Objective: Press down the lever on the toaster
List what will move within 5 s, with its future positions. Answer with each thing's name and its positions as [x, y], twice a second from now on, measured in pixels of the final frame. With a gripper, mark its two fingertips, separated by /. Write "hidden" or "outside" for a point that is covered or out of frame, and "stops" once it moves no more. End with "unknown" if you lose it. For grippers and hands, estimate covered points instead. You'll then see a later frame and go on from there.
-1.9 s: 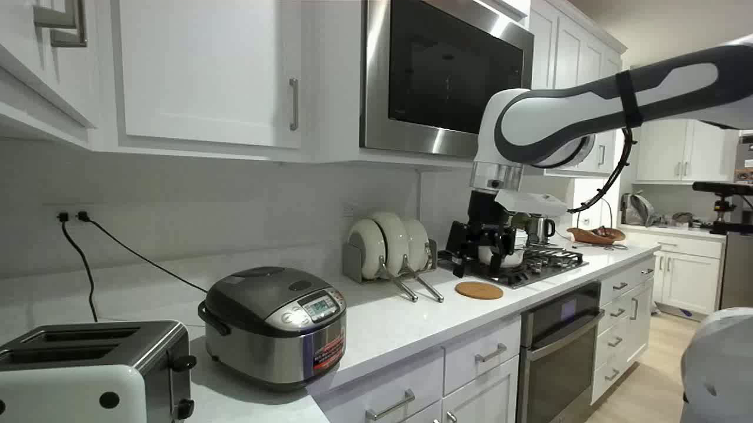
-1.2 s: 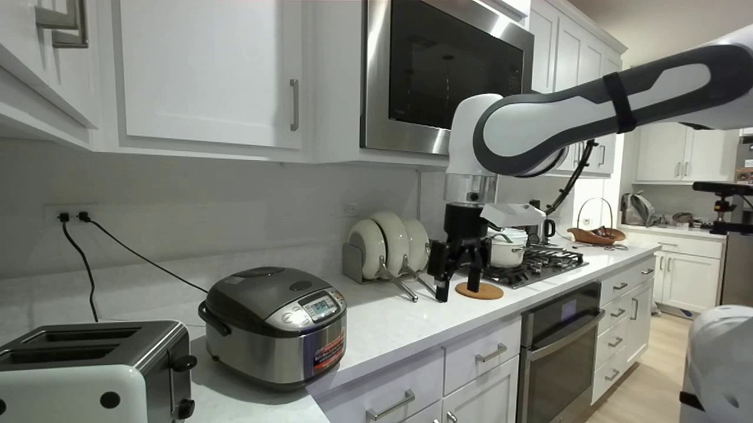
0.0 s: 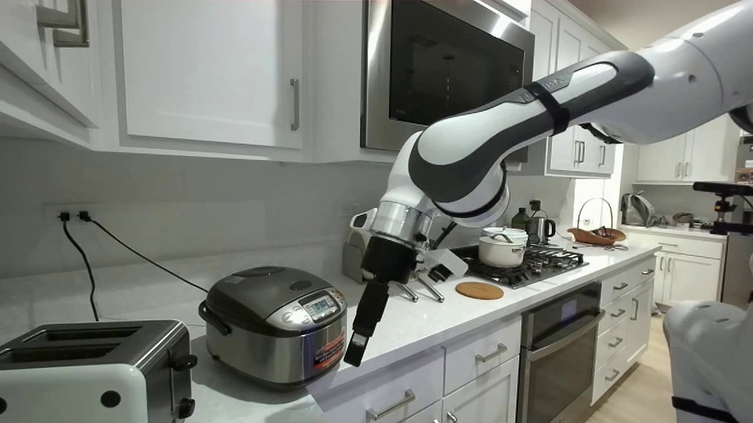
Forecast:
gripper: [356, 347]/[351, 361] [287, 371]/[278, 399] [246, 352]/[230, 385] [208, 339]/[189, 378] [186, 325]/[160, 363] [185, 310]/[158, 342] [180, 314]/[168, 327] [181, 324]/[181, 324] [191, 332]/[191, 332] [193, 343]/[192, 343] [190, 359]/[190, 359]

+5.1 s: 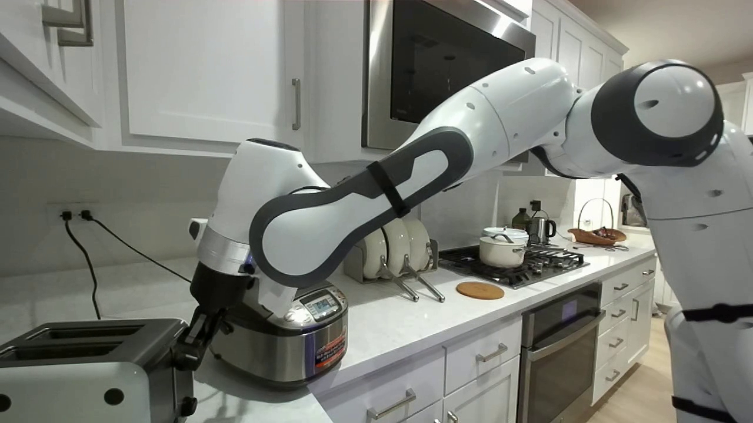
black toaster lever: [186, 362] [186, 364] [186, 368] [187, 373] [187, 378] [187, 383] [187, 383] [187, 383] [187, 383] [187, 388] [187, 392]
gripper: [191, 363]/[190, 363] [187, 365]/[187, 365] [186, 370]/[186, 370] [186, 374]/[186, 375] [185, 370]/[184, 371] [185, 373]/[185, 373] [186, 373]/[185, 373] [186, 373]/[186, 373] [188, 373]/[187, 374] [197, 377]/[197, 377] [201, 382]/[200, 382]

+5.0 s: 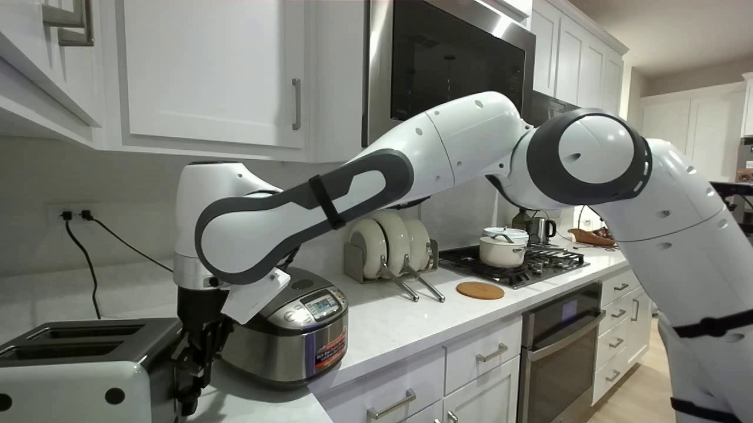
gripper: [201, 382]/[200, 382] [204, 386]/[204, 387] [204, 387]/[204, 388] [204, 388]/[203, 388] [202, 389]/[202, 389] [199, 391]/[198, 392] [198, 394]/[198, 395] stops

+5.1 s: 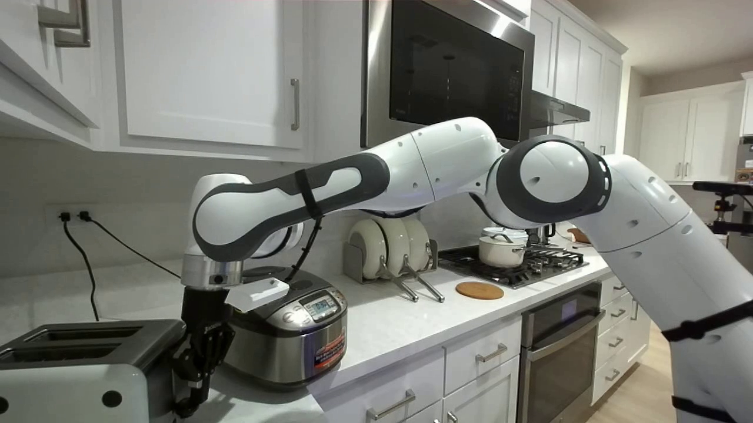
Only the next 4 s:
gripper: [198, 399]/[197, 400] [201, 400]/[177, 419] [202, 397]/outside [204, 373]/[168, 410] [220, 335]/[184, 369] [249, 296]/[212, 325] [293, 268]/[249, 292] [337, 250]/[286, 265] [359, 245]/[306, 258]

